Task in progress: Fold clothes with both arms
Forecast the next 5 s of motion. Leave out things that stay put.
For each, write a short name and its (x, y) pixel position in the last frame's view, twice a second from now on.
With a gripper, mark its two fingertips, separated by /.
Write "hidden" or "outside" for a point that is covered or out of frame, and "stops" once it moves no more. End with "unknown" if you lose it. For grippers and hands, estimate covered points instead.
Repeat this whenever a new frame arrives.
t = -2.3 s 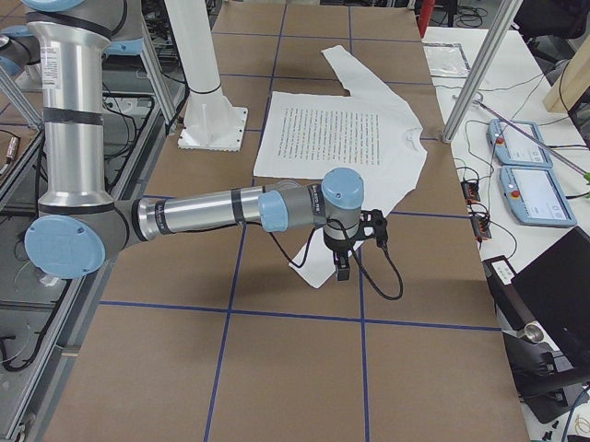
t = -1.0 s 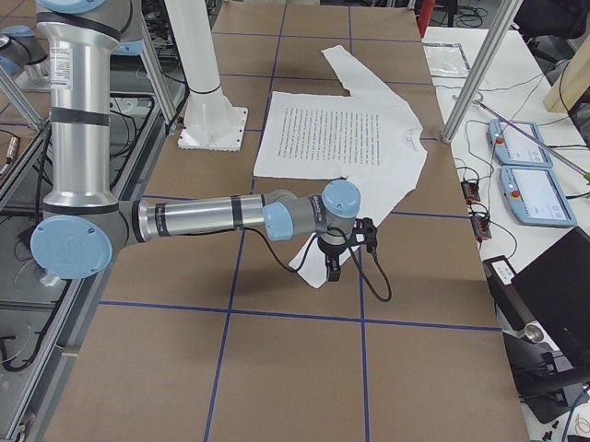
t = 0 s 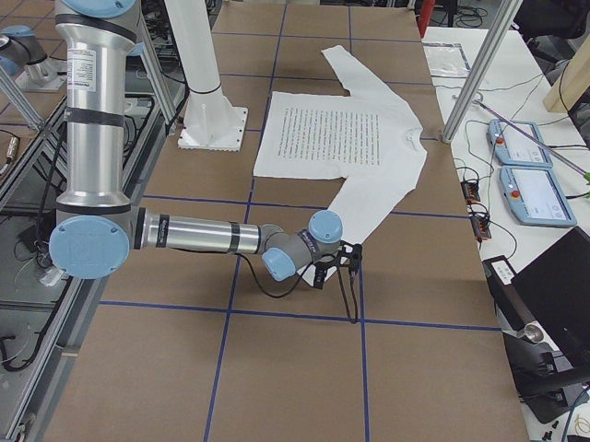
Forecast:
white long-sleeved shirt: (348, 153) (348, 153) (348, 152) (348, 151) (348, 150) (348, 145) (347, 140) (347, 136) stops
robot's right gripper: (325, 260)/(320, 283) (319, 268)/(313, 289) (316, 274)/(311, 290) (313, 277)/(313, 278) (323, 241)/(323, 242) (352, 171)/(352, 171) (364, 110)/(364, 110) (353, 83)/(353, 83) (352, 75)/(352, 75) (355, 79)/(355, 79) (358, 68)/(351, 79)

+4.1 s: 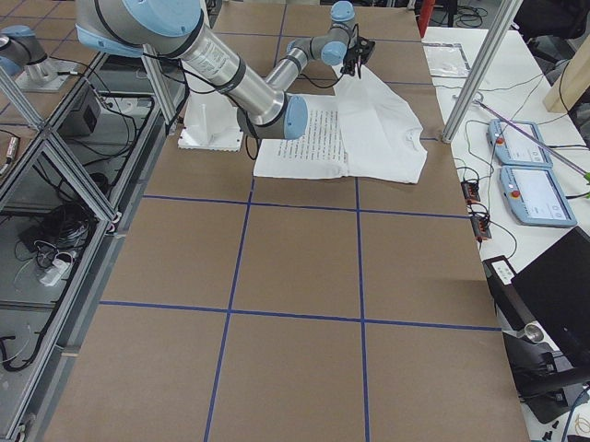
robot's left gripper: outside/(344, 2) outside/(344, 1) outside/(343, 3) (344, 12)/(341, 18) (344, 26)/(343, 31) (344, 34)/(343, 39) (340, 42)/(339, 47) (339, 44)/(338, 48) (338, 45)/(337, 48) stops
robot's right gripper: (352, 75)/(352, 75) (355, 79)/(355, 79) (359, 65)/(351, 78) (362, 63)/(351, 80) (359, 83)/(347, 100) (353, 92)/(340, 110) (351, 96)/(339, 113) stops

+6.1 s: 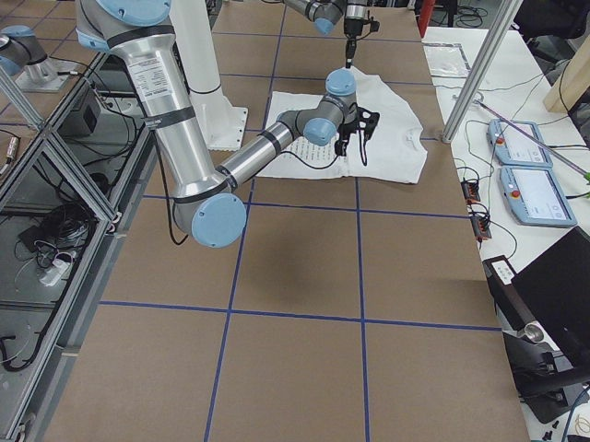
robot's left gripper: (347, 70)/(347, 70) (349, 107)/(349, 107) (335, 138)/(335, 138) (330, 150)/(330, 150) (337, 155)/(337, 155) (335, 158)/(336, 158) (328, 147)/(333, 148) (323, 115)/(325, 119) (322, 95)/(323, 98) stops
robot's right gripper: (353, 135)/(344, 155) (354, 151)/(345, 172) (354, 163)/(347, 186) (354, 166)/(346, 189) (354, 166)/(347, 189) (354, 165)/(347, 188) (346, 157)/(339, 179) (314, 143)/(304, 162) (283, 144)/(271, 158) (269, 154)/(256, 166) (266, 165)/(253, 174)

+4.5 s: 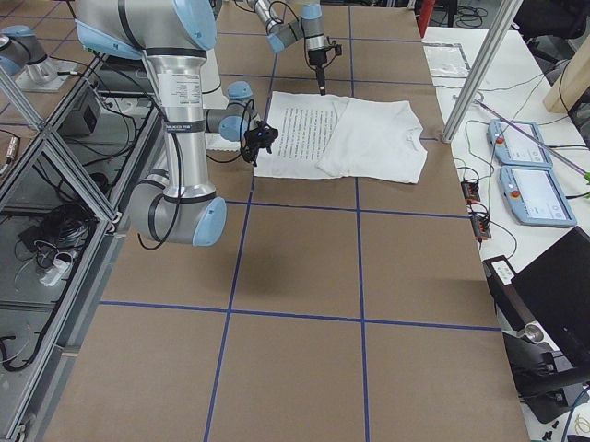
robot's left gripper: (322, 93)/(323, 96) (322, 93)/(323, 96) (322, 93)/(323, 96) (322, 93)/(323, 96) (322, 93)/(323, 96) (322, 92)/(323, 95) (318, 85)/(320, 89) (296, 76)/(298, 82) (277, 82)/(281, 89) (272, 88)/(275, 94) (273, 91)/(275, 95)
robot's right gripper: (269, 154)/(256, 166) (266, 165)/(253, 174) (262, 167)/(252, 175) (260, 168)/(250, 175) (258, 169)/(251, 174) (255, 170)/(255, 170) stops

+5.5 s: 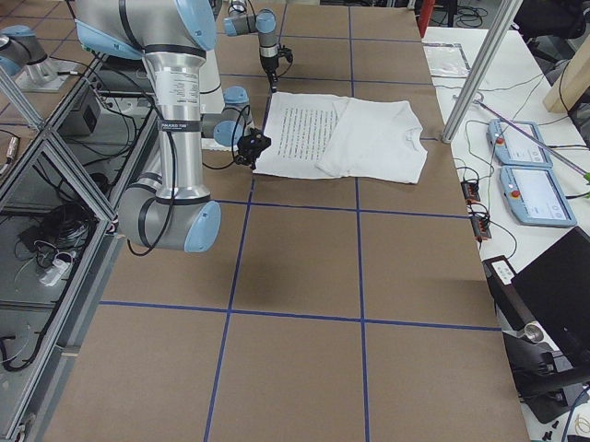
white long-sleeved shirt: (341, 138) (332, 138) (323, 137) (320, 136) (332, 137) (344, 138) (357, 138) (358, 139) stops
robot's left gripper: (274, 93)/(274, 93) (271, 90)/(271, 90) (255, 86)/(255, 86) (253, 80)/(253, 80) (285, 81)/(285, 81) (331, 81)/(331, 81) (362, 73)/(362, 73) (379, 84)/(379, 84) (386, 94)/(386, 94) (388, 97)/(388, 97) (388, 96)/(389, 98)
robot's right gripper: (253, 169)/(253, 169) (247, 164)/(247, 164) (233, 163)/(233, 163) (237, 159)/(237, 159) (279, 150)/(279, 150) (327, 145)/(327, 145) (359, 153)/(359, 153) (377, 161)/(377, 161) (382, 170)/(382, 170) (383, 174)/(383, 174) (385, 173)/(385, 174)

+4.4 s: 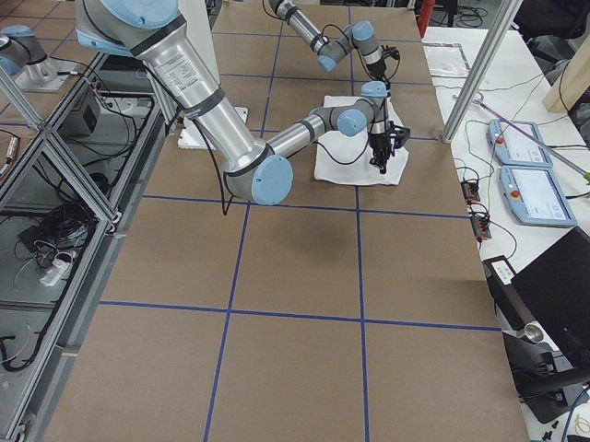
white long-sleeved shirt: (361, 142) (361, 142) (361, 142) (361, 142) (361, 142) (361, 142) (361, 142) (361, 142) (361, 142) (355, 146) (332, 156)
robot's right gripper: (383, 173)/(383, 173) (384, 174)/(384, 174) (393, 166)/(388, 172) (368, 169)/(361, 176) (328, 165)/(318, 174) (318, 170)/(308, 178) (322, 173)/(311, 180) (322, 174)/(312, 180) (317, 174)/(317, 174) (310, 170)/(309, 170) (273, 166)/(273, 167)

